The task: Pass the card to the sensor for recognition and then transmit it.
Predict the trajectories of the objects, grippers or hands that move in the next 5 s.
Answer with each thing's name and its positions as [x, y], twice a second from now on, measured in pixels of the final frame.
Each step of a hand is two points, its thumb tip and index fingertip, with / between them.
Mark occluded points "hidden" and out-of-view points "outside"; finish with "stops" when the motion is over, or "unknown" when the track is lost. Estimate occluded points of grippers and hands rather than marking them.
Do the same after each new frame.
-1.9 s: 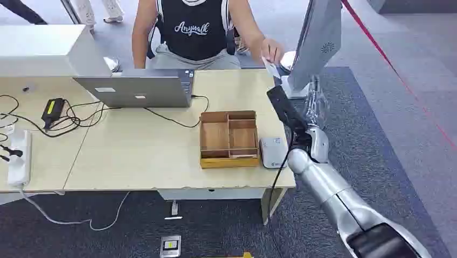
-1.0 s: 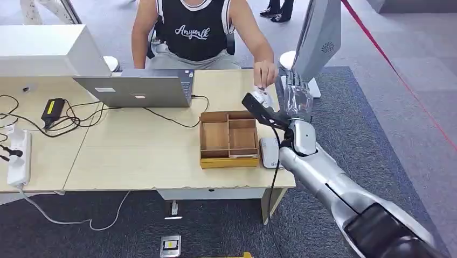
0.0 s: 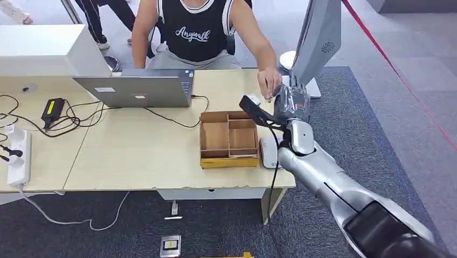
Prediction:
white ID card: [271, 104] [272, 104] [284, 105] [297, 120] [287, 132] [279, 140] [275, 142] [270, 144] [268, 145] [290, 118] [282, 100]
robot hand: [270, 109]/[273, 96] [272, 109]/[275, 97] [283, 111]/[286, 99] [295, 126]/[299, 113] [286, 137]/[289, 125] [279, 144]/[282, 133] [275, 147]/[277, 136] [270, 150]/[273, 140] [269, 150]/[272, 140] [288, 123]/[291, 111] [281, 107]/[283, 94]
human hand: [262, 95]/[268, 100] [253, 92]/[258, 96] [250, 93]/[258, 96] [249, 96]/[256, 98] [251, 98]/[257, 99] [252, 100]/[258, 99] [252, 100]/[259, 99] [253, 101]/[259, 100] [253, 101]/[259, 100] [253, 100]/[259, 99] [245, 94]/[253, 96]

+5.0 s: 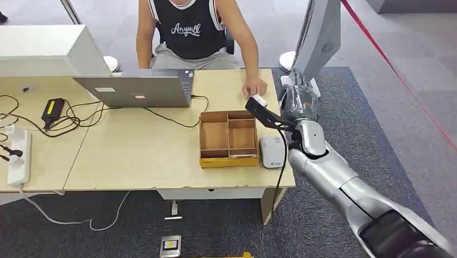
white ID card: [282, 100] [262, 87] [251, 80] [253, 83] [254, 86] [252, 91] stops
robot hand: [281, 107]/[283, 94] [262, 93]/[265, 80] [252, 86]/[254, 72] [253, 88]/[257, 73] [253, 91]/[259, 73] [251, 101]/[257, 74] [248, 115]/[252, 82] [243, 132]/[244, 102] [238, 150]/[235, 121] [237, 159]/[233, 130] [242, 161]/[242, 126]
human hand: [245, 94]/[253, 96] [237, 81]/[246, 88] [236, 76]/[245, 83] [245, 83]/[253, 83] [249, 88]/[258, 84] [250, 87]/[258, 87] [249, 86]/[257, 90] [248, 84]/[257, 92] stops

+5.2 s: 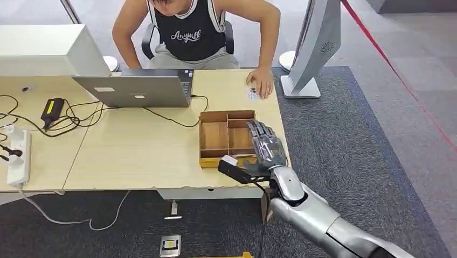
brown card: [243, 154] [243, 154] [243, 154] [243, 154] [243, 154] [243, 154] [243, 154] [242, 155] [242, 155] [241, 140] [240, 124]
robot hand: [245, 162]/[248, 122] [243, 167]/[244, 127] [240, 172]/[241, 133] [238, 175]/[238, 136] [237, 172]/[237, 134] [239, 168]/[240, 134] [243, 164]/[243, 135] [243, 160]/[243, 150] [243, 160]/[243, 150] [243, 143]/[243, 132] [243, 126]/[243, 113]
human hand: [247, 83]/[258, 93] [247, 83]/[258, 93] [247, 83]/[258, 93] [247, 83]/[258, 93] [248, 83]/[258, 93] [248, 83]/[259, 93] [248, 83]/[259, 93] [248, 83]/[259, 93] [248, 82]/[260, 93] [242, 68]/[257, 81] [236, 54]/[253, 69]

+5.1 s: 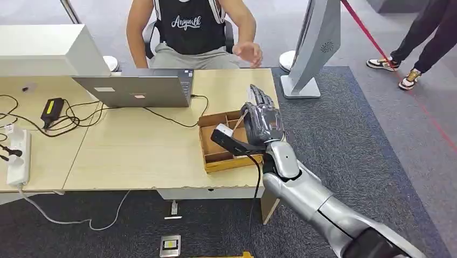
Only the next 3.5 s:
brown card: [240, 121] [244, 102] [251, 74] [253, 78] [250, 86] [242, 94] [239, 90] [236, 86]
robot hand: [243, 123]/[243, 110] [245, 105]/[247, 92] [251, 81]/[254, 67] [250, 88]/[256, 69] [250, 93]/[261, 61] [268, 97]/[285, 57] [313, 104]/[339, 67] [357, 111]/[393, 76]
human hand: [235, 51]/[253, 66] [234, 68]/[247, 79] [238, 76]/[249, 81] [245, 85]/[254, 82] [243, 90]/[252, 91] [237, 94]/[245, 102] [239, 90]/[243, 99] [240, 85]/[240, 96]

